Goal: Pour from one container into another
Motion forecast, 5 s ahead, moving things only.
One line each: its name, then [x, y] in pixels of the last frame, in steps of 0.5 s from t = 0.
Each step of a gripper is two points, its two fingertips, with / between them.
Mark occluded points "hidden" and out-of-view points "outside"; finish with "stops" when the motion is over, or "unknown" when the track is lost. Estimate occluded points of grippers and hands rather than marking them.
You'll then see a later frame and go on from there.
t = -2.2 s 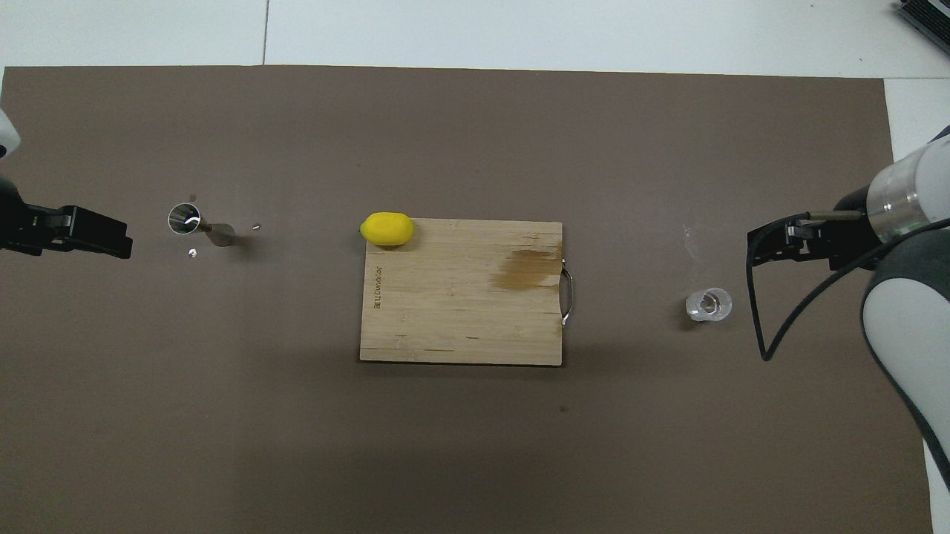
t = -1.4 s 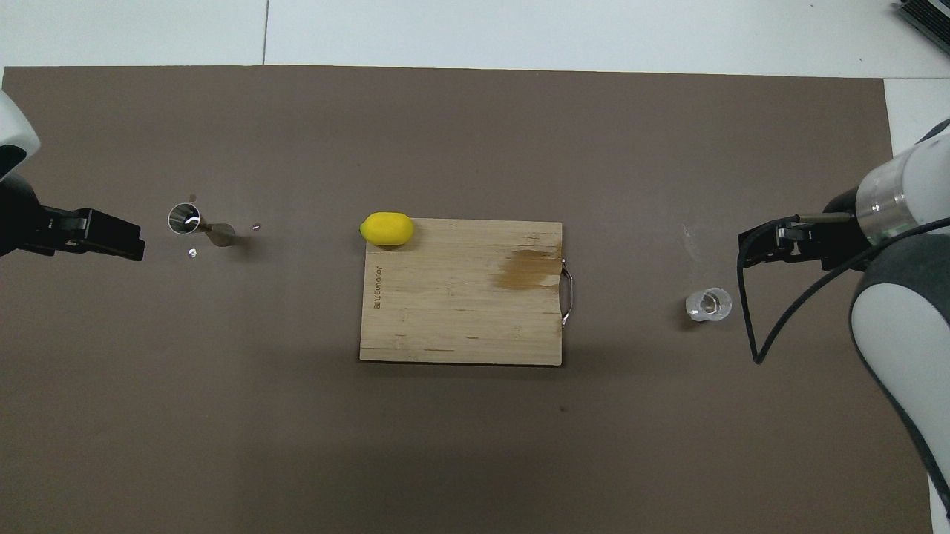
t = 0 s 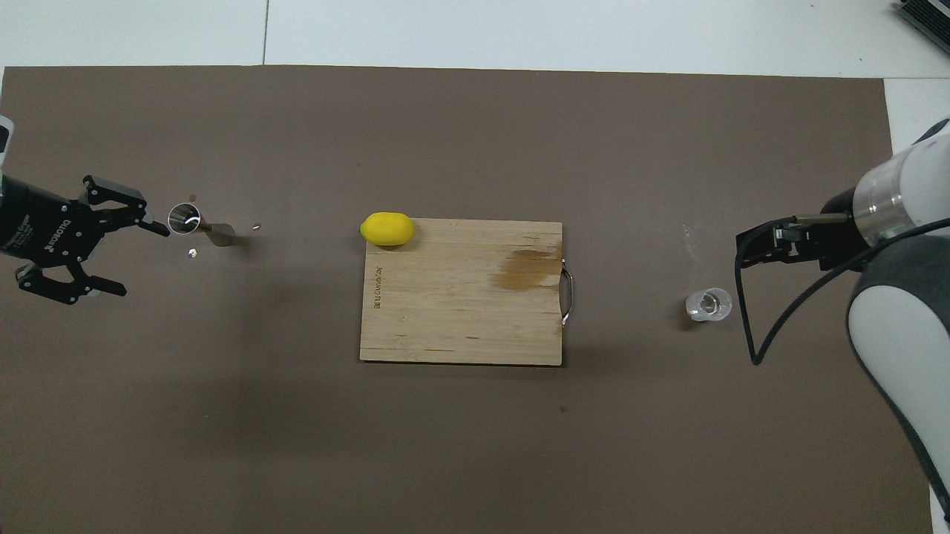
metal jigger: [200, 225] [200, 225] [200, 225] [200, 225] [200, 225] [200, 225] [200, 225] [200, 225] [210, 216] [309, 193] [434, 195]
robot's left gripper: [156, 226]/[128, 288] [141, 210]/[148, 274] [143, 204]/[166, 253] [155, 201]/[180, 246] [165, 199]/[189, 241] [168, 199]/[190, 239] [167, 191]/[192, 230] [170, 192]/[191, 224] [187, 189]/[202, 214] [297, 141]/[308, 171] [440, 159]/[453, 191]

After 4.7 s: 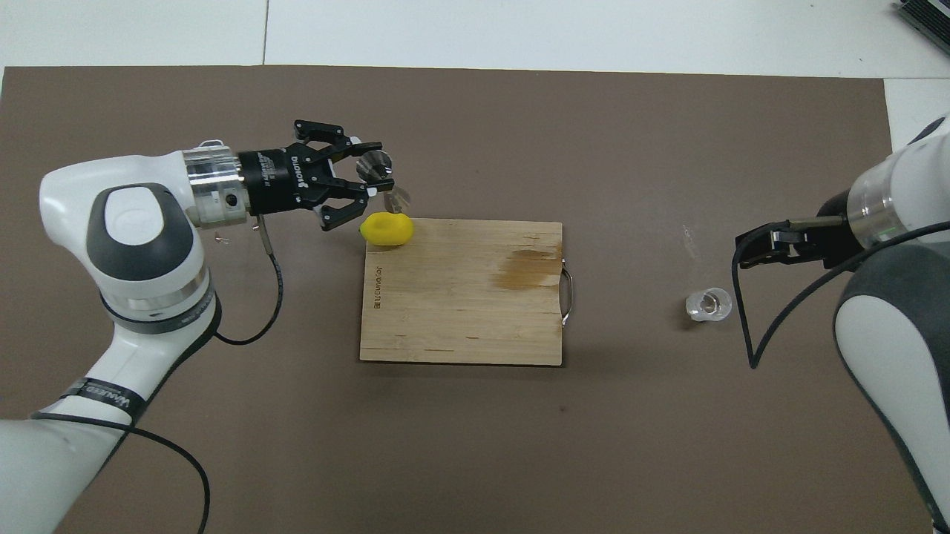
metal jigger: [384, 179] [482, 210] [521, 242] [529, 255] [533, 263] stops
robot's left gripper: [372, 146]/[383, 178] [498, 189]/[511, 221] [525, 220]/[535, 252] [533, 234]/[542, 266] [535, 241]/[544, 271] [536, 242]/[545, 274] [533, 229]/[548, 287] [524, 197]/[542, 261] [435, 147]/[441, 216] [294, 161]/[262, 220] [216, 203]/[145, 225]
robot's right gripper: [824, 258]/[746, 259] [824, 258]/[746, 259] [824, 258]/[746, 259] [826, 255]/[748, 255] [820, 242]/[747, 241] [804, 266]/[736, 234] [771, 294]/[733, 238] [746, 306]/[728, 250] [742, 312]/[733, 257] [743, 324]/[733, 270] [724, 332]/[718, 281]

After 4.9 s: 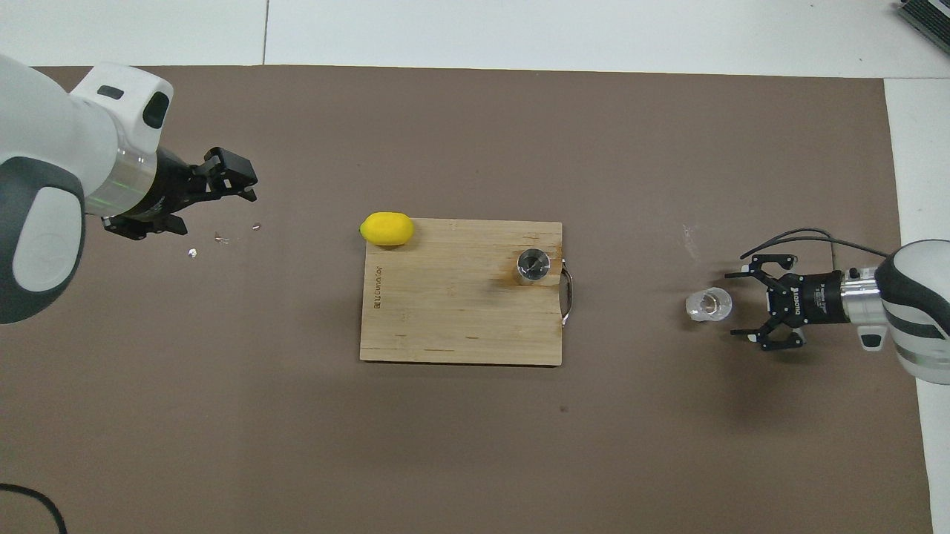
small clear glass: [708, 306] [708, 306] [709, 305] [700, 296] [668, 274] [625, 250] [587, 238] [564, 237] [560, 243] [556, 253] hidden
robot's left gripper: [227, 199]/[158, 225] [160, 256]/[80, 252] [149, 261]/[68, 257] [121, 265]/[36, 262] [106, 257]/[20, 257] [114, 250]/[29, 250] stops
robot's right gripper: [727, 331]/[721, 280] [699, 328]/[693, 278] [694, 323]/[690, 285] [691, 316]/[688, 288] [651, 290]/[650, 262] [608, 266]/[609, 237] [576, 260]/[576, 231] [559, 258]/[558, 227] [559, 264]/[556, 234] [561, 272]/[555, 242] [571, 270]/[560, 241]

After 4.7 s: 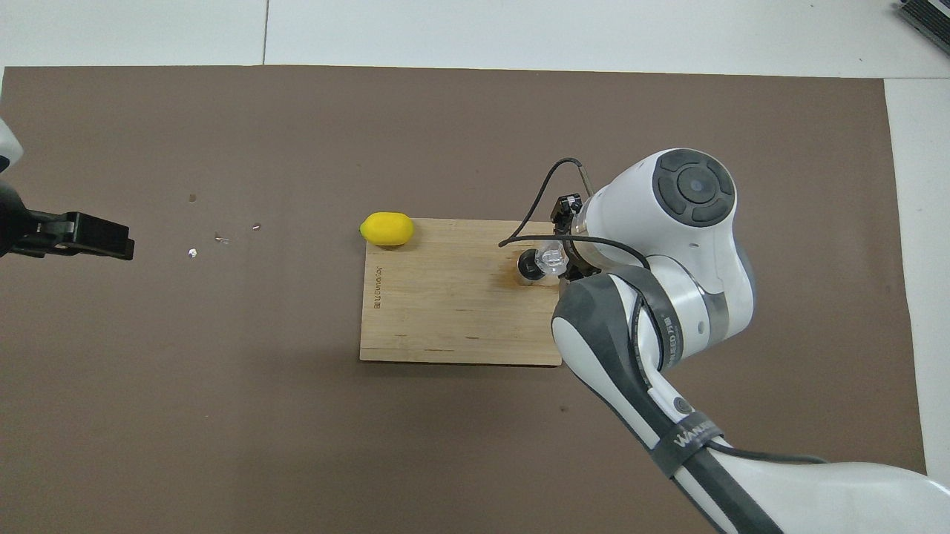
small clear glass: [552, 258] hidden hidden hidden hidden hidden [562, 253] [609, 232] [653, 242] [685, 268] [703, 292]
robot's right gripper: [565, 273]/[556, 243] [567, 272]/[556, 243] [572, 269]/[559, 241] [577, 269]/[561, 241] [580, 268]/[565, 240] [574, 269]/[562, 239] [574, 267]/[568, 236] [599, 251]/[598, 221] [645, 262]/[644, 232] [676, 290]/[673, 261] [689, 307]/[686, 280]

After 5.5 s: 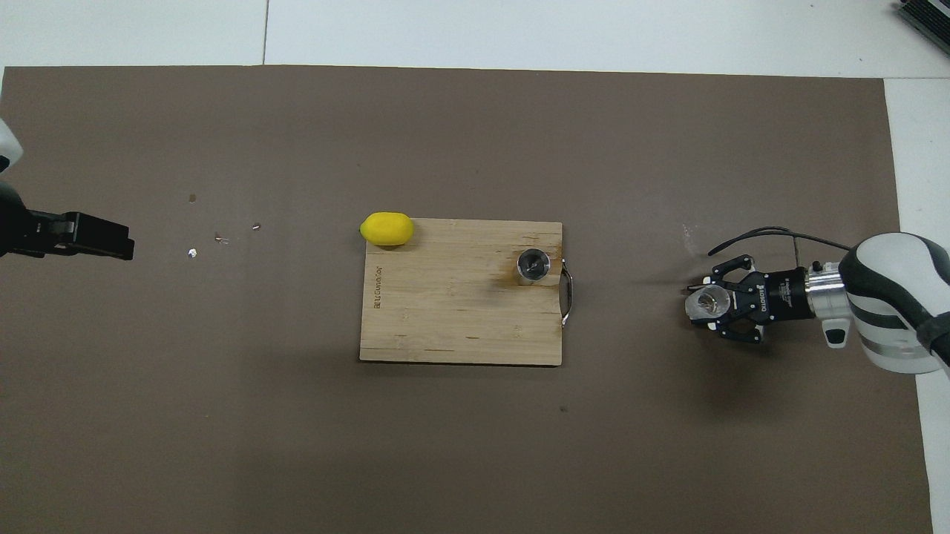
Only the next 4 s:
robot's right gripper: [692, 320]/[688, 290] [726, 328]/[723, 277] [769, 321]/[765, 268] [773, 315]/[745, 265] [736, 304]/[683, 274] [758, 274]/[690, 258] [785, 253]/[710, 243] [811, 265]/[733, 260] [823, 269]/[746, 262]

